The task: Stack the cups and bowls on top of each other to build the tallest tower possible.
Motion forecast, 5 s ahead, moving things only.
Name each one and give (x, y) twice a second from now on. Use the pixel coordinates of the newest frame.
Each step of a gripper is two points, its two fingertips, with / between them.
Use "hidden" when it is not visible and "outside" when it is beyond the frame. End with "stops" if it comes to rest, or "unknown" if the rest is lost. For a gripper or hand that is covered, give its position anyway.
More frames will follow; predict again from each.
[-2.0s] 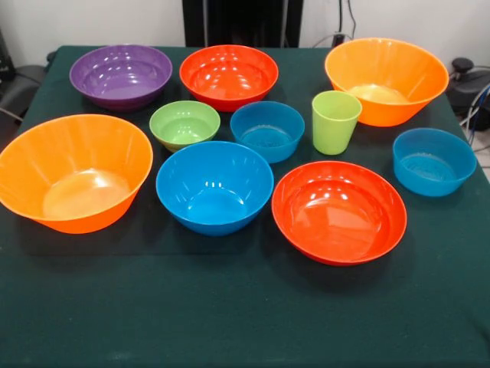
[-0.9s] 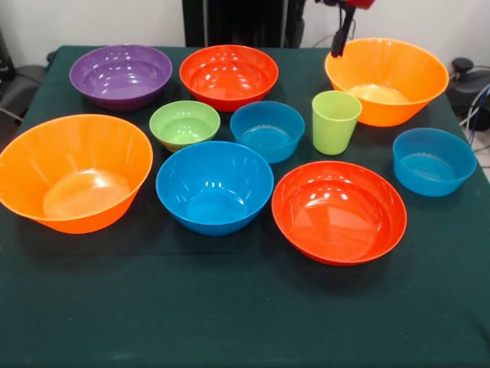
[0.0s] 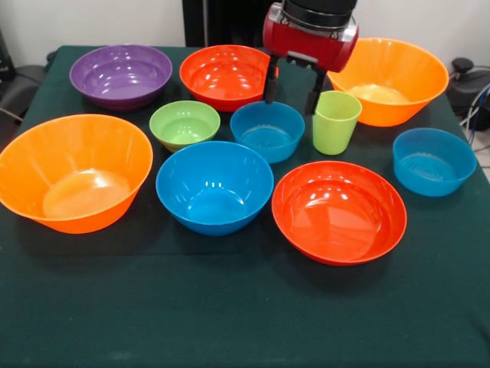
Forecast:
gripper: (304, 117)/(273, 107) (294, 126)/(264, 114) (281, 147)/(252, 133) (285, 188)/(259, 171) (287, 212)/(262, 194) (271, 213)/(247, 194) (260, 202)/(234, 182) (171, 172)/(151, 152) (101, 144)/(89, 125) (137, 157)/(124, 140) (169, 177)/(153, 161)

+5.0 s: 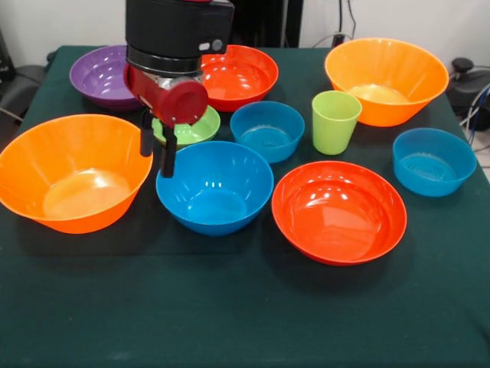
gripper: (163, 173)/(148, 157) (175, 179)/(159, 163) (168, 178)/(151, 163) (135, 176)/(120, 161) (131, 179)/(115, 164) (146, 184)/(129, 169) (149, 190)/(132, 175) (154, 197)/(136, 182) (146, 203)/(126, 189) (139, 203)/(120, 189) (146, 211)/(128, 198)

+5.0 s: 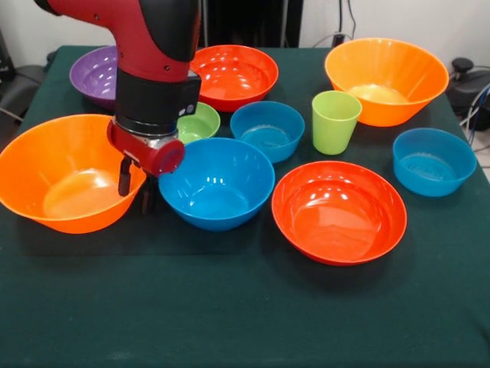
large orange bowl: (75, 173) (76, 159) (76, 158) (76, 158) (74, 160) (71, 160) (61, 159) (52, 161) (42, 165) (62, 178) (87, 187)
gripper: (144, 210)/(126, 196) (137, 218)/(121, 205) (126, 218)/(112, 207) (125, 218)/(111, 207) (129, 217)/(111, 203) (130, 209)/(113, 195) (110, 198)/(105, 194) (95, 193)/(94, 193) (80, 192)/(80, 191) (86, 190)/(86, 190) (132, 191)/(132, 191)

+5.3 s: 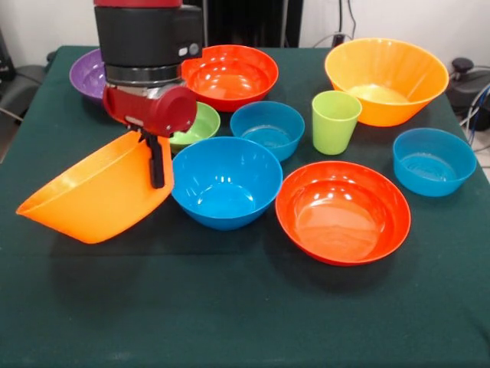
large orange bowl: (101, 187) (118, 178) (121, 184) (115, 200) (158, 214) (207, 233) (218, 242) (216, 243) (224, 244) (234, 237) (241, 222)
gripper: (153, 185)/(153, 185) (163, 172)/(163, 172) (151, 184)/(151, 184) (152, 180)/(152, 180) (203, 181)/(203, 181) (272, 199)/(272, 199) (268, 208)/(268, 208) (257, 205)/(257, 205) (270, 204)/(270, 204) (283, 194)/(283, 194) (287, 172)/(287, 172)

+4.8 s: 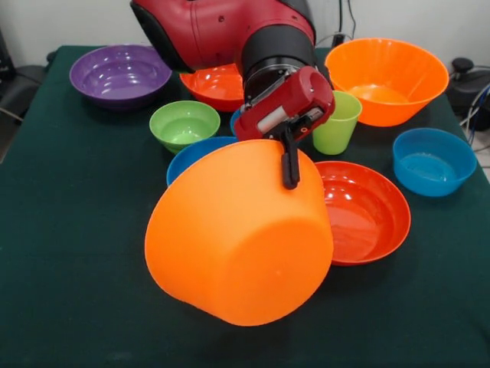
large orange bowl: (240, 232) (243, 208) (244, 205) (271, 209) (297, 208) (299, 209) (271, 204) (218, 212) (222, 254) (260, 252) (249, 260)
gripper: (284, 188)/(284, 188) (290, 154)/(290, 154) (288, 146)/(288, 146) (307, 153)/(302, 157) (327, 143)/(298, 167) (316, 153)/(316, 153) (311, 141)/(311, 141) (285, 135)/(285, 135) (256, 172)/(256, 172) (285, 187)/(261, 207) (291, 183)/(258, 211)

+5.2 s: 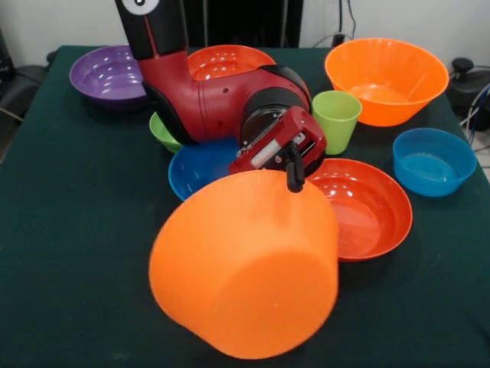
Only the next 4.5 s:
large orange bowl: (245, 263) (246, 242) (261, 246) (281, 237) (347, 237) (391, 235) (381, 232) hidden hidden hidden
gripper: (290, 184)/(257, 212) (289, 186)/(256, 213) (308, 183)/(275, 211) (345, 176)/(311, 205) (400, 164)/(367, 195) (439, 156)/(408, 187) (450, 159)/(420, 189) (452, 147)/(422, 179) (450, 142)/(418, 175) (374, 197)/(344, 209)

